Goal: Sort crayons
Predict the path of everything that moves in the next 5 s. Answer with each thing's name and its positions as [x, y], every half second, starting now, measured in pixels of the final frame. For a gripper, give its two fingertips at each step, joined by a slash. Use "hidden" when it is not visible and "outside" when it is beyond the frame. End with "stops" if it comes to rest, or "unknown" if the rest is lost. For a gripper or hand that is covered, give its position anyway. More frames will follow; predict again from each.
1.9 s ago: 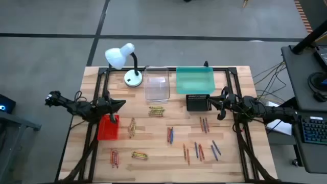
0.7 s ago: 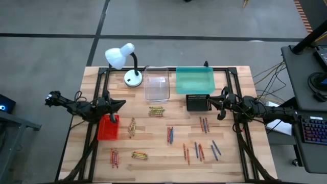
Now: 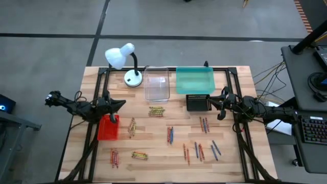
robot's left gripper: [126, 101]/[126, 101] [126, 102]/[126, 102] [130, 106]/[130, 106] [132, 103]/[132, 103] [136, 102]/[136, 102] [142, 103]/[142, 103] [139, 101]/[139, 101] [136, 99]/[136, 99] [147, 108]/[147, 108] stops
robot's right gripper: [205, 101]/[206, 100] [205, 101]/[206, 100] [206, 99]/[206, 99] [206, 98]/[206, 98] [206, 92]/[206, 91] [204, 98]/[205, 97] [203, 109]/[203, 108] [201, 111]/[202, 110] [201, 118]/[202, 118] [207, 130]/[209, 129] [217, 132]/[218, 132]

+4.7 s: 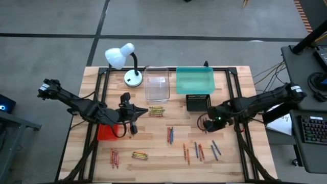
robot's left gripper: [148, 110]/[148, 110] [148, 110]/[148, 110] [147, 106]/[147, 106] [147, 103]/[147, 103] [148, 103]/[148, 103] [148, 103]/[148, 103] [148, 103]/[148, 103] [149, 100]/[149, 100] stops
robot's right gripper: [212, 132]/[213, 132] [217, 132]/[218, 132] [214, 129]/[215, 128] [211, 129]/[212, 128] [206, 124]/[207, 123] [212, 126]/[213, 125] [210, 128]/[211, 126] [209, 127]/[212, 124] stops

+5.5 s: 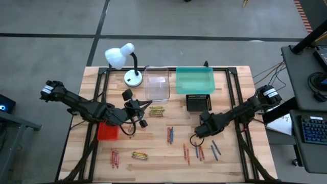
robot's left gripper: [152, 101]/[152, 101] [152, 101]/[152, 101] [152, 101]/[152, 101] [152, 101]/[152, 101] [152, 102]/[152, 102] [153, 103]/[153, 103] [153, 103]/[153, 103] [153, 103]/[153, 103] [153, 103]/[153, 103] [152, 104]/[152, 104] [154, 112]/[154, 112]
robot's right gripper: [206, 125]/[209, 124] [206, 125]/[209, 123] [207, 124]/[209, 123] [208, 123]/[208, 123] [211, 123]/[211, 123] [207, 118]/[207, 118] [197, 104]/[197, 104] [197, 103]/[197, 103] [197, 102]/[197, 100] [194, 99]/[195, 96] [186, 106]/[186, 104]

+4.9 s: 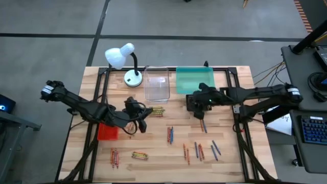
robot's left gripper: [153, 110]/[153, 110] [142, 127]/[142, 127] [135, 127]/[135, 127] [135, 126]/[135, 126] [134, 125]/[135, 126] [134, 124]/[137, 126] stops
robot's right gripper: [188, 104]/[188, 102] [183, 112]/[184, 110] [180, 113]/[180, 111] stops

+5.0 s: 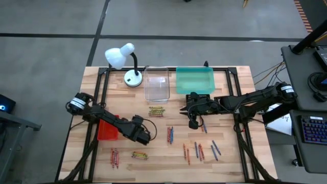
robot's left gripper: [135, 126]/[138, 128] [138, 127]/[139, 128] [141, 128]/[141, 129] [147, 129]/[147, 129] [140, 124]/[140, 124] [127, 118]/[127, 118] [109, 119]/[109, 119] [105, 122]/[105, 122] [104, 122]/[106, 123] [123, 120]/[125, 121] [142, 123]/[143, 125]
robot's right gripper: [180, 113]/[180, 111] [180, 113]/[180, 111] [180, 113]/[180, 111] [182, 114]/[182, 112] [183, 118]/[183, 116] [183, 118]/[183, 116] [184, 118]/[184, 116] [183, 118]/[184, 116] [183, 118]/[184, 116] [183, 118]/[184, 116] [184, 124]/[185, 123]

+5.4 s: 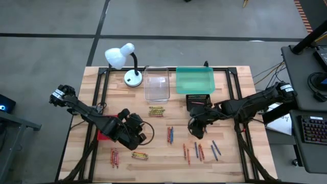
robot's left gripper: [143, 120]/[144, 122] [144, 113]/[145, 115] [145, 110]/[146, 112] [145, 108]/[146, 110] [145, 107]/[146, 109] [145, 107]/[147, 109] [145, 107]/[147, 109] [145, 106]/[146, 108] [142, 94]/[144, 97] [137, 86]/[138, 88] [136, 84]/[137, 86]
robot's right gripper: [189, 129]/[189, 128] [208, 142]/[209, 141] [221, 146]/[223, 145] [220, 148]/[223, 145] [216, 148]/[220, 144] [216, 145]/[217, 144] [214, 137]/[214, 137] [197, 120]/[197, 120] [184, 88]/[184, 88] [191, 74]/[191, 73] [193, 74]/[193, 73]

